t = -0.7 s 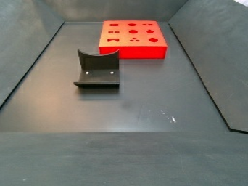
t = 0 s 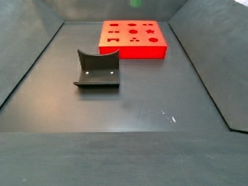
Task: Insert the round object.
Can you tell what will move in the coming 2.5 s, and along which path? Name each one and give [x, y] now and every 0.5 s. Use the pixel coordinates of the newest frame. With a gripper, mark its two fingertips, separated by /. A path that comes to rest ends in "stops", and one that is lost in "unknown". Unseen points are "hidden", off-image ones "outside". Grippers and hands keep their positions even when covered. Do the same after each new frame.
green cylinder peg: [135, 2] [134, 7] [133, 12] [134, 18] [134, 23] [131, 29]
robot gripper: outside outside [128, 7]/[140, 7] [129, 14]/[141, 15] [129, 20]/[140, 20] [126, 26]/[137, 27]

